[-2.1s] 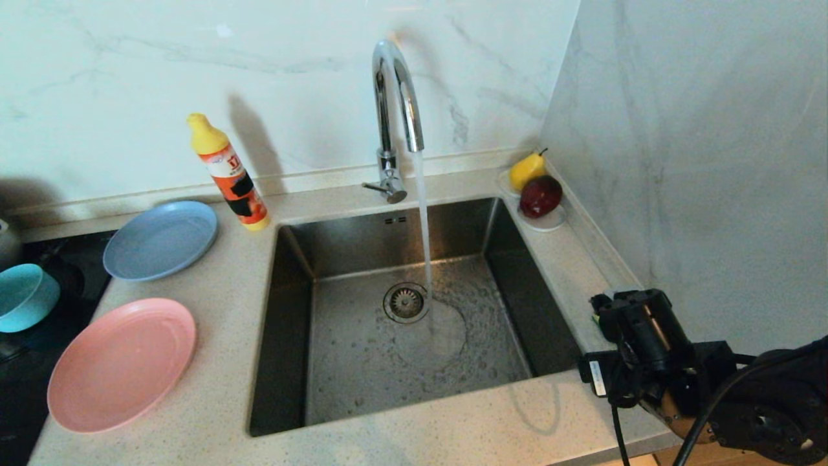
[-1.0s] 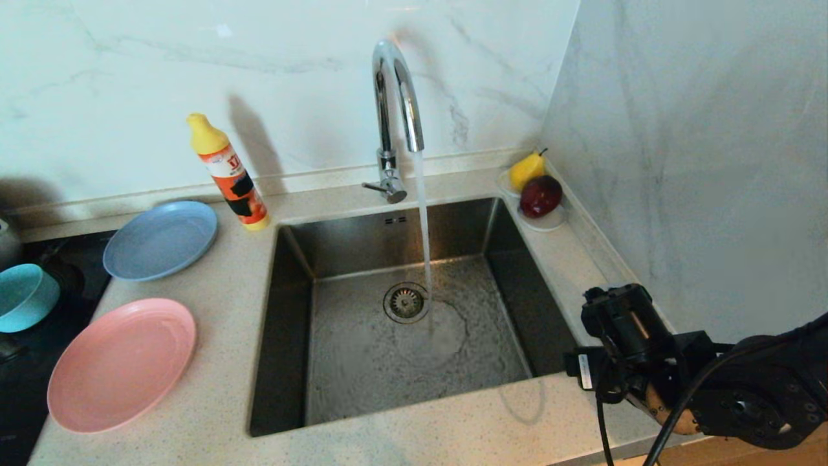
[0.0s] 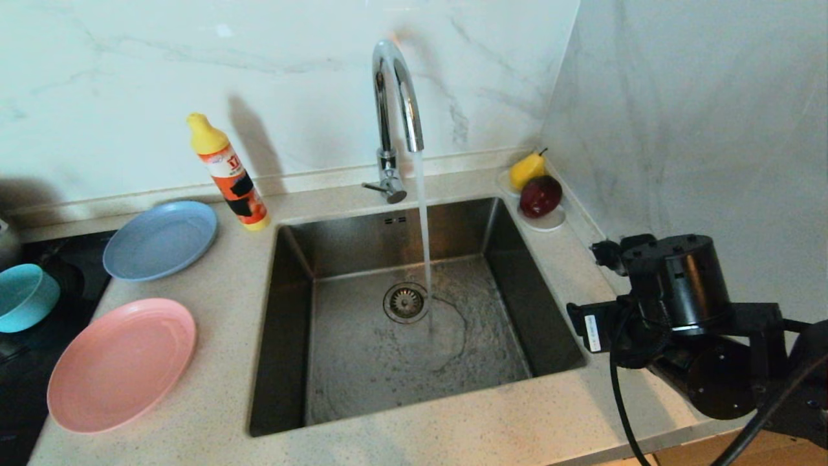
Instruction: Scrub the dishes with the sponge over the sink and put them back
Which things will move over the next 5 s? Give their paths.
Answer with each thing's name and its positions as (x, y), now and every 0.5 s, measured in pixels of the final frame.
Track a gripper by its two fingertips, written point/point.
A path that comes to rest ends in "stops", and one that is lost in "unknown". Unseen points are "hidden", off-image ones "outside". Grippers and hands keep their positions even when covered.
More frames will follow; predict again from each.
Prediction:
robot's right gripper: (566, 309)/(629, 299) (606, 273)/(609, 272) (668, 277)/(669, 276) (793, 387)/(792, 385) outside outside outside stops

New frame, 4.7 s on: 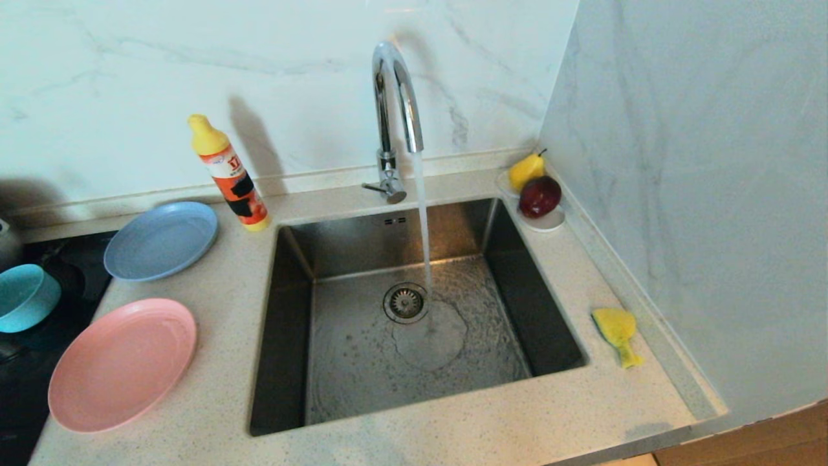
robot's left gripper: outside outside (17, 345)/(18, 345) (257, 220)/(258, 220) (346, 228)/(346, 227) (361, 218)/(361, 218) (363, 210)/(363, 210) (366, 204)/(366, 204) (368, 197)/(368, 196) (369, 191)/(370, 190) (372, 186)/(372, 185)

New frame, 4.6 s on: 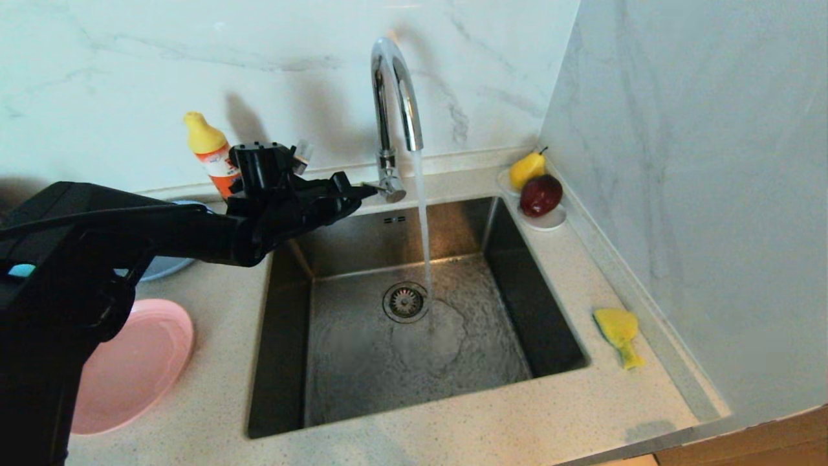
robot's left gripper: (370, 190)/(370, 189) (372, 183)/(372, 183) (372, 178)/(372, 178) (367, 175)/(367, 175) (360, 173)/(360, 173) (332, 164)/(332, 163) (210, 174)/(211, 174) outside outside outside outside

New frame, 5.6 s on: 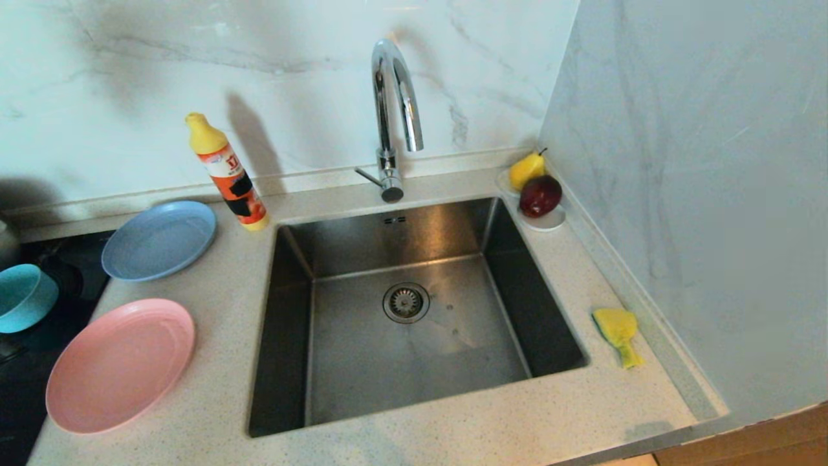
robot's left gripper: outside outside outside outside outside/(60, 253) (60, 296)/(120, 260) (78, 299)/(133, 262) (95, 292)/(142, 253) (111, 280)/(154, 241) stops

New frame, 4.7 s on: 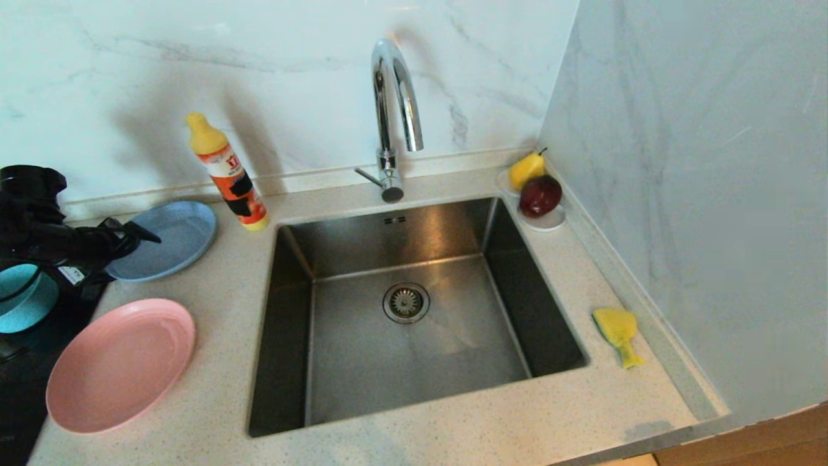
blue plate: (159, 241) (159, 241) (159, 241) (174, 233) (166, 234) (152, 232) (137, 209) (118, 221) (98, 262) (91, 315) (98, 339)
robot's left gripper: (113, 280)/(156, 242) (115, 281)/(159, 244) (117, 281)/(165, 251) (133, 271)/(152, 260) (124, 269)/(128, 267) (96, 256)/(97, 256) (66, 216)/(67, 216) (45, 230)/(46, 229) (14, 271)/(15, 271) (8, 333)/(9, 332) (9, 354)/(10, 354)

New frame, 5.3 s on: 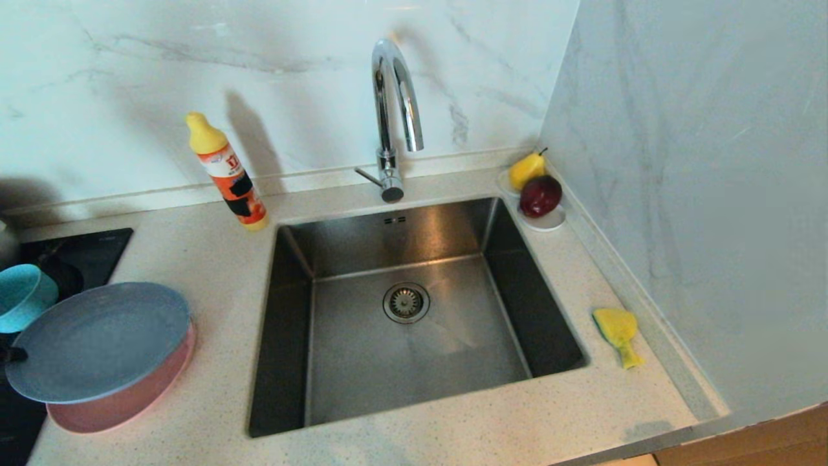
blue plate: (98, 342) (106, 345) (114, 350) (122, 355) (128, 359) stops
robot's left gripper: (17, 359)/(17, 359) (33, 365)/(34, 365) (47, 380)/(48, 379) (50, 381)/(51, 380) (55, 390)/(56, 389) (27, 386)/(64, 362) outside/(33, 319) outside outside outside/(19, 270) outside/(49, 270)

